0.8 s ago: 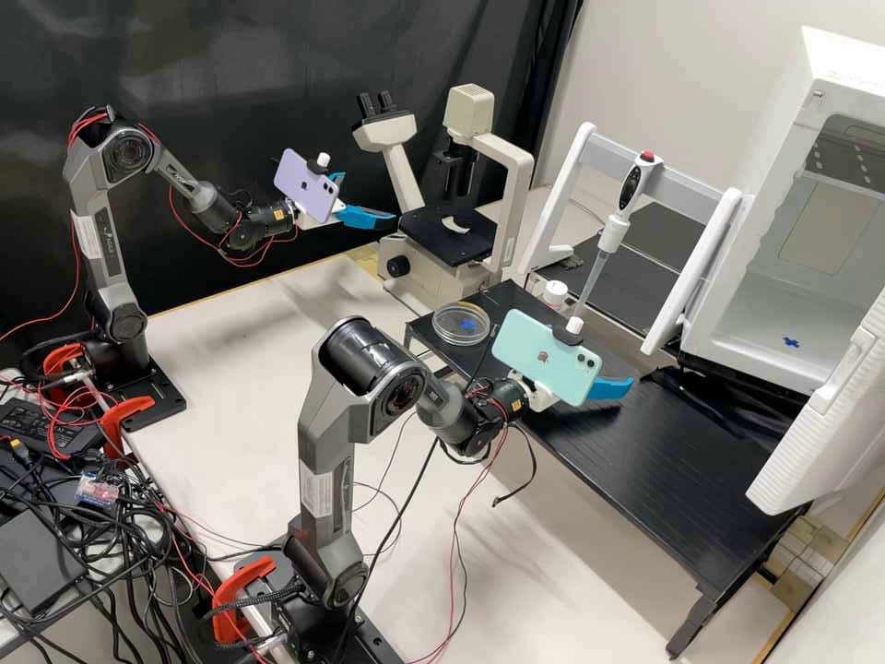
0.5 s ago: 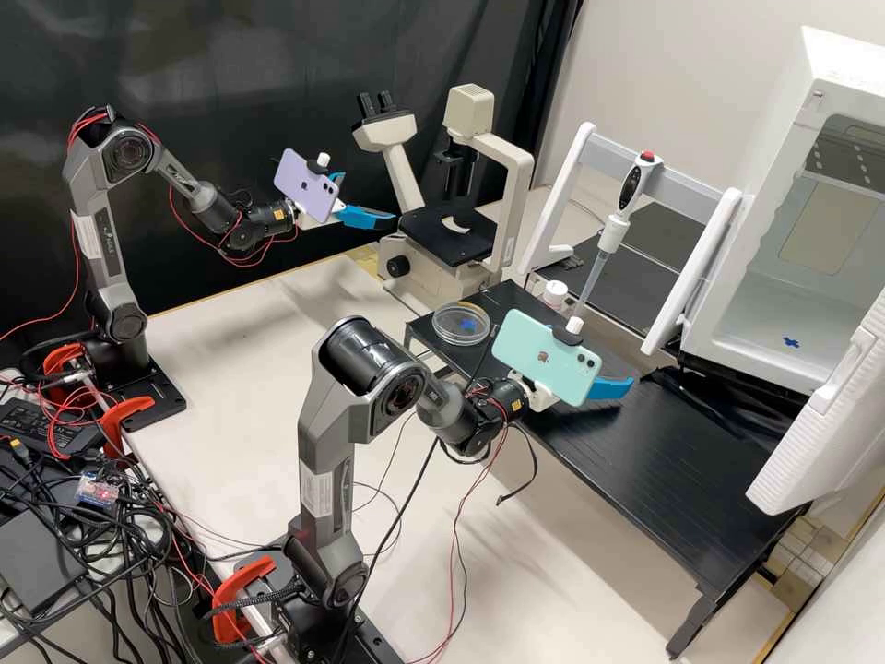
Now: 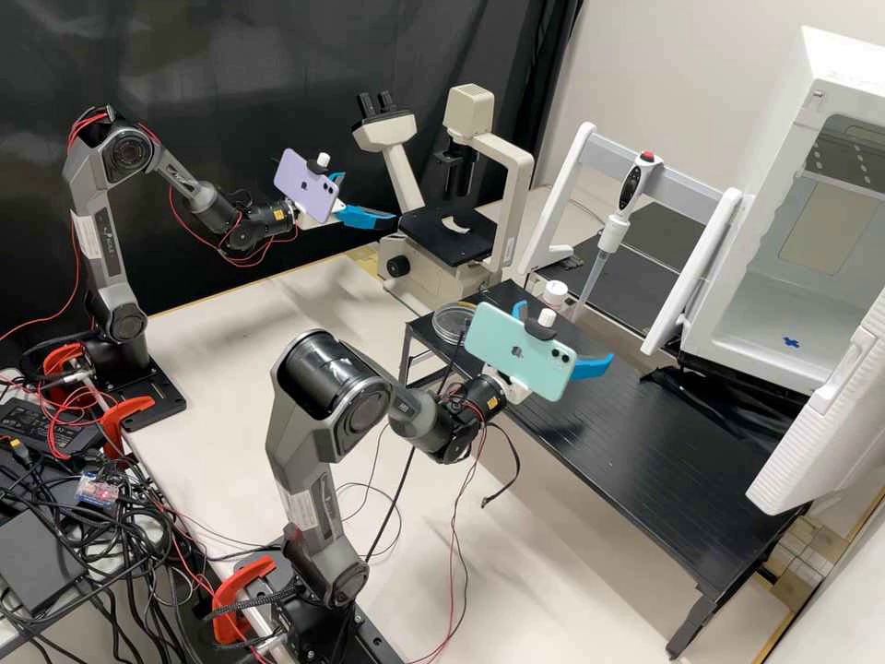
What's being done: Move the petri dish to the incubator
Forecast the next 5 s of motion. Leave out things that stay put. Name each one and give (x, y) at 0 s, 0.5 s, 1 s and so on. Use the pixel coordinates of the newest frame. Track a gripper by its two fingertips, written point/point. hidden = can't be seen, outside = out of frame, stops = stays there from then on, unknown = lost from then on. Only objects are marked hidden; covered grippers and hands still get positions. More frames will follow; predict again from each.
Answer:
clear petri dish: (460, 324) hidden hidden hidden (460, 324) (465, 322) (466, 321) (582, 345) (708, 362) (799, 343) (808, 333)
robot's right gripper: (605, 363)/(530, 313) (513, 308)/(430, 281) (493, 326)/(413, 306) (494, 334)/(438, 317) (496, 335)/(441, 316) (495, 335)/(441, 316) (498, 334)/(442, 314) (592, 362)/(536, 331) (740, 383)/(681, 339) (837, 365)/(775, 316) (851, 352)/(793, 308)

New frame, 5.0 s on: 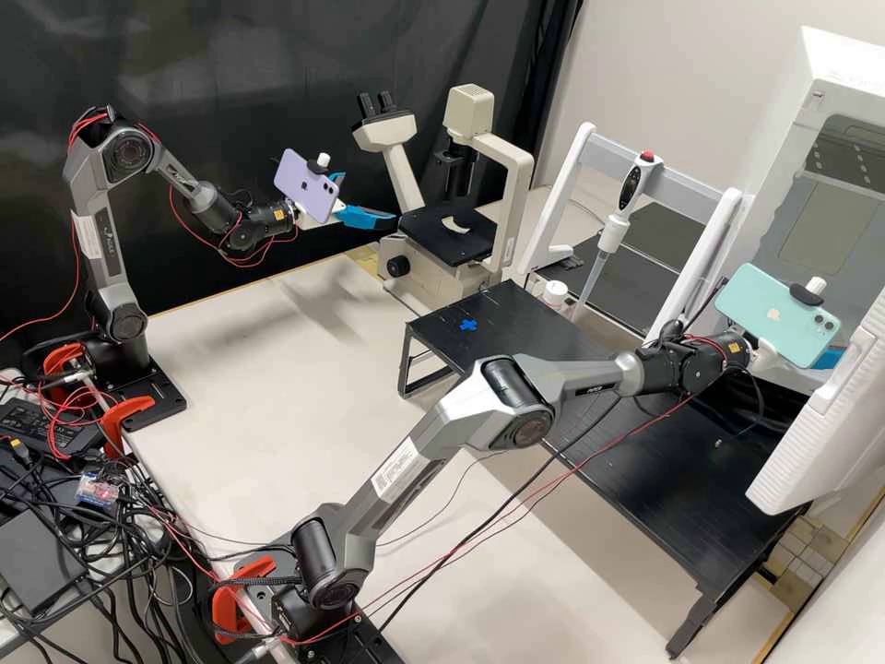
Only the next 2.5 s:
robot's right gripper: (851, 352)/(793, 308) (833, 353)/(775, 315) (840, 370)/(760, 314) (830, 383)/(749, 323) (766, 379)/(689, 307) (628, 365)/(551, 296)

